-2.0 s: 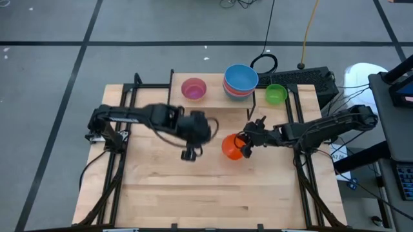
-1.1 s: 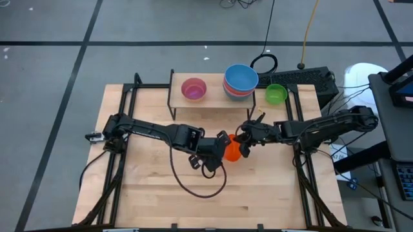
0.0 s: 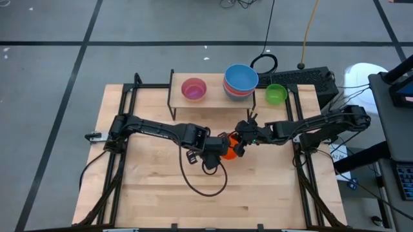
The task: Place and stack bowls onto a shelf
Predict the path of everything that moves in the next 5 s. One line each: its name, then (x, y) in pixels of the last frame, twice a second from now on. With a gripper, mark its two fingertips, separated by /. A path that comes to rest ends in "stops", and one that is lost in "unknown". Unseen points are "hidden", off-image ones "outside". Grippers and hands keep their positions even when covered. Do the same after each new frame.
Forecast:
orange bowl: (229, 148) (229, 150) (229, 151) (230, 152) (229, 152) (228, 153) (228, 153) (227, 151) (223, 145) (217, 136) (208, 114)
robot's left gripper: (217, 150)/(213, 151) (217, 150)/(214, 151) (223, 152)/(220, 153) (222, 156)/(219, 157) (219, 154)/(216, 156) (220, 153)/(216, 155) (219, 154)/(215, 156) (216, 154)/(216, 154) (214, 155)/(214, 155) (210, 148)/(210, 148) (205, 126)/(205, 126)
robot's right gripper: (231, 136)/(231, 136) (230, 138)/(230, 138) (230, 140)/(230, 140) (229, 140)/(229, 140) (228, 140)/(228, 140) (226, 141)/(226, 141) (227, 142)/(227, 142) (226, 143)/(226, 143) (225, 145)/(226, 143) (232, 143)/(232, 138) (245, 143)/(244, 138)

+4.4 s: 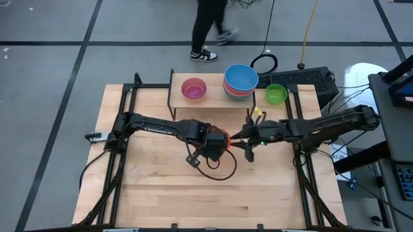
orange bowl: (219, 140) (210, 118) (201, 97) (194, 81) (195, 86) stops
robot's left gripper: (210, 151)/(210, 151) (207, 135)/(207, 135) (199, 98)/(199, 98) (198, 89)/(198, 89) (199, 92)/(199, 92) (198, 90)/(200, 93) (195, 92)/(197, 94) (195, 100)/(196, 102) (195, 101)/(196, 104) (193, 105)/(194, 108) (193, 105)/(194, 108)
robot's right gripper: (229, 144)/(230, 138) (244, 143)/(243, 138) (246, 144)/(245, 138) (246, 144)/(245, 138) (246, 143)/(245, 138) (246, 143)/(245, 138) (256, 118)/(258, 114) (273, 89)/(277, 87) (271, 93)/(275, 92) (271, 103)/(274, 101) (269, 101)/(272, 99)

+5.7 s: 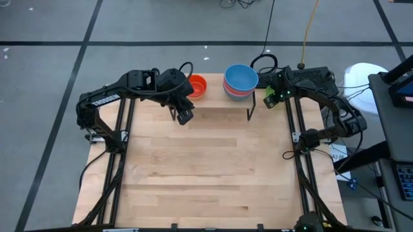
green bowl: (276, 94) (276, 94) (276, 94) (278, 93) (281, 93) (284, 107) (280, 124) (264, 141) (246, 155) (236, 160) (235, 164)
robot's left gripper: (193, 105)/(194, 108) (193, 105)/(194, 108) (193, 106)/(194, 108) (193, 108)/(194, 111) (193, 108)/(194, 111) (192, 109)/(193, 112) (187, 114)/(188, 117) (195, 135)/(195, 138) (206, 141)/(206, 144) (216, 150)/(215, 154) (218, 161)/(215, 163)
robot's right gripper: (270, 98)/(273, 96) (268, 98)/(270, 97) (266, 97)/(268, 96) (265, 97)/(266, 96) (274, 96)/(274, 96) (283, 110)/(283, 110) (280, 133)/(280, 133) (272, 144)/(272, 144) (254, 166)/(254, 166) (243, 168)/(243, 168) (245, 174)/(245, 174)

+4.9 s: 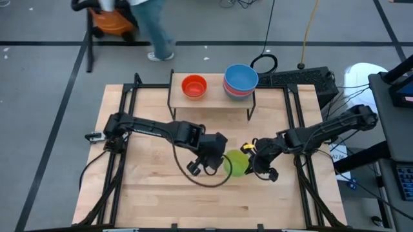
green bowl: (236, 163) (232, 168) (232, 169) (232, 172) (233, 177) (234, 181) (234, 183) (233, 182) (232, 160) (234, 171) (235, 175)
robot's left gripper: (217, 160)/(215, 162) (221, 161)/(219, 163) (220, 167)/(218, 169) (220, 168)/(217, 170) (220, 170)/(216, 171) (220, 174)/(217, 175) (225, 177)/(222, 178) (223, 176)/(220, 178) (219, 168)/(216, 170) (216, 158)/(214, 160) (223, 165)/(220, 167)
robot's right gripper: (245, 172)/(245, 172) (241, 177)/(241, 177) (242, 178)/(242, 178) (243, 181)/(243, 180) (245, 184)/(245, 184) (245, 187)/(245, 187) (244, 187)/(244, 187) (244, 188)/(244, 188) (239, 171)/(239, 171) (243, 177)/(243, 177) (246, 181)/(246, 181)

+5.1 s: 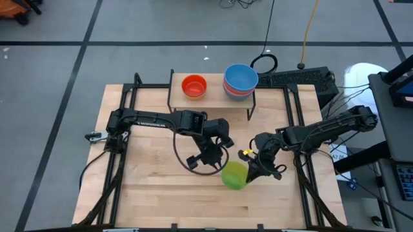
green bowl: (235, 175) (237, 179) (241, 180) (245, 183) (247, 187) (244, 186) (239, 181) (230, 157) (224, 132) (218, 115) (218, 116)
robot's left gripper: (220, 167)/(217, 169) (221, 168)/(218, 170) (216, 162)/(213, 164) (222, 169)/(219, 171) (228, 172)/(225, 174) (229, 176)/(226, 177) (231, 173)/(228, 175) (224, 149)/(222, 152) (202, 130)/(201, 133) (193, 126)/(194, 129) (193, 121)/(195, 123)
robot's right gripper: (246, 181)/(246, 181) (250, 185)/(250, 185) (254, 185)/(254, 185) (260, 187)/(260, 187) (263, 190)/(263, 190) (261, 189)/(261, 189) (258, 187)/(258, 187) (238, 167)/(238, 167) (228, 143)/(228, 143) (219, 125)/(219, 125) (220, 133)/(220, 132)

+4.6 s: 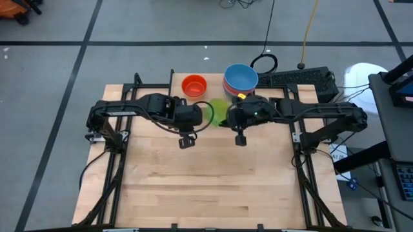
green bowl: (216, 112) (218, 117) (219, 122) (219, 126) (219, 129) (218, 131) (217, 133) (214, 132) (211, 123) (197, 90) (194, 84)
robot's left gripper: (193, 125)/(193, 128) (195, 122)/(197, 125) (199, 124)/(201, 126) (204, 123)/(207, 124) (207, 125)/(209, 126) (207, 124)/(207, 125) (208, 124)/(208, 124) (208, 125)/(208, 125) (203, 114)/(203, 114) (187, 83)/(187, 83) (181, 73)/(181, 73)
robot's right gripper: (219, 125)/(219, 125) (220, 135)/(220, 135) (220, 132)/(220, 132) (219, 140)/(219, 140) (221, 142)/(221, 142) (217, 146)/(217, 146) (215, 147)/(214, 144) (217, 151)/(216, 144) (234, 138)/(233, 130) (244, 133)/(243, 125) (244, 131)/(243, 123)

